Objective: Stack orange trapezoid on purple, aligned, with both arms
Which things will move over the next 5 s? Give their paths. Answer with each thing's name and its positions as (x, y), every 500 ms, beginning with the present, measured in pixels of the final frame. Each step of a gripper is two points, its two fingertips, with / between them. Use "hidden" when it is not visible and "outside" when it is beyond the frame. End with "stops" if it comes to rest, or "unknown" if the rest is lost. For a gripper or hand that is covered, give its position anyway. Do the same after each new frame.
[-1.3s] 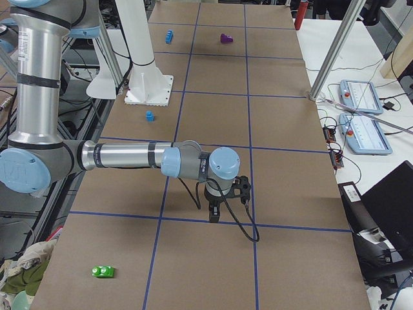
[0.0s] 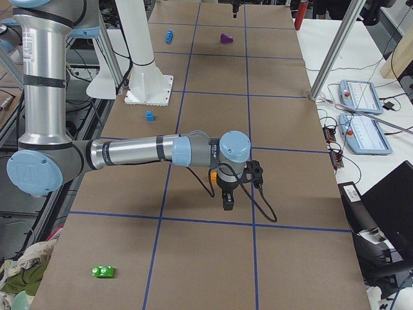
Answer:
purple trapezoid block: (226, 39) (226, 39) (226, 39) (227, 39) (229, 42) (231, 45) (232, 57) (233, 72) (234, 87) (236, 90) (237, 90)
robot's left gripper: (236, 15)/(233, 20) (226, 30)/(226, 37) (224, 35)/(223, 42) (224, 38)/(224, 43) (225, 40)/(225, 43) (231, 43)/(229, 45) (226, 61)/(223, 63) (226, 80)/(222, 82) (232, 87)/(228, 90) (235, 89)/(231, 91) (236, 89)/(232, 92)
robot's right gripper: (223, 184)/(226, 206) (224, 183)/(227, 205) (225, 181)/(227, 203) (225, 180)/(228, 202) (225, 180)/(227, 202) (224, 182)/(225, 204) (224, 181)/(224, 202) (232, 176)/(230, 197) (235, 169)/(232, 188) (236, 164)/(233, 182) (236, 163)/(233, 182)

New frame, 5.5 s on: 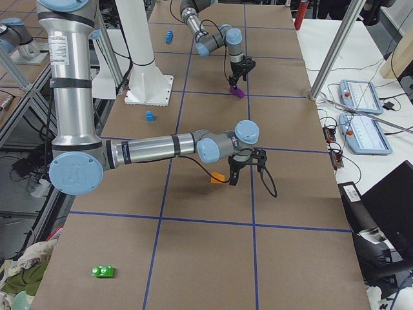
orange trapezoid block: (217, 178) (217, 178) (217, 178) (217, 178) (217, 178) (218, 176) (225, 161) (232, 147) (237, 129) (239, 102) (240, 81)
robot's left gripper: (243, 83)/(235, 91) (252, 74)/(244, 82) (253, 72)/(246, 79) (253, 72)/(246, 79) (253, 72)/(246, 79) (253, 72)/(245, 79) (252, 72)/(245, 79) (256, 64)/(250, 71) (261, 46)/(253, 53) (253, 29)/(246, 37) (247, 23)/(241, 30)
robot's right gripper: (234, 165)/(232, 183) (229, 164)/(227, 180) (221, 167)/(219, 182) (216, 169)/(214, 185) (215, 171)/(214, 182) (215, 172)/(214, 183) (215, 174)/(214, 183) (220, 165)/(219, 171) (237, 122)/(236, 127) (241, 88)/(239, 92) (238, 80)/(236, 83)

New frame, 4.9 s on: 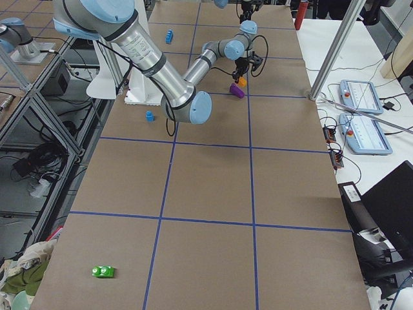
robot's left gripper: (248, 24)/(242, 31) (246, 23)/(241, 30) (246, 23)/(240, 30) (246, 23)/(240, 30) (246, 23)/(240, 30) (246, 23)/(241, 30) (246, 23)/(241, 30) (246, 23)/(241, 30) (246, 23)/(241, 30) (246, 23)/(241, 29) (246, 14)/(241, 21)
robot's right gripper: (239, 81)/(236, 84) (237, 79)/(234, 82) (237, 80)/(233, 82) (237, 82)/(233, 84) (236, 83)/(232, 85) (236, 84)/(233, 86) (236, 85)/(233, 88) (237, 86)/(233, 88) (239, 81)/(231, 86) (243, 64)/(233, 73) (246, 80)/(240, 92)

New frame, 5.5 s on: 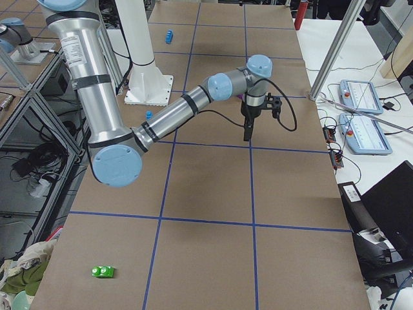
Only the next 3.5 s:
robot's left gripper: (243, 2)/(240, 8) outside/(237, 0) outside/(234, 1) outside/(231, 6) outside stops
robot's right gripper: (246, 126)/(246, 142) (231, 167)/(231, 186) (227, 177)/(225, 198) (221, 186)/(219, 206) (219, 194)/(217, 215) (222, 197)/(220, 220) (224, 188)/(220, 210) (223, 188)/(220, 210)

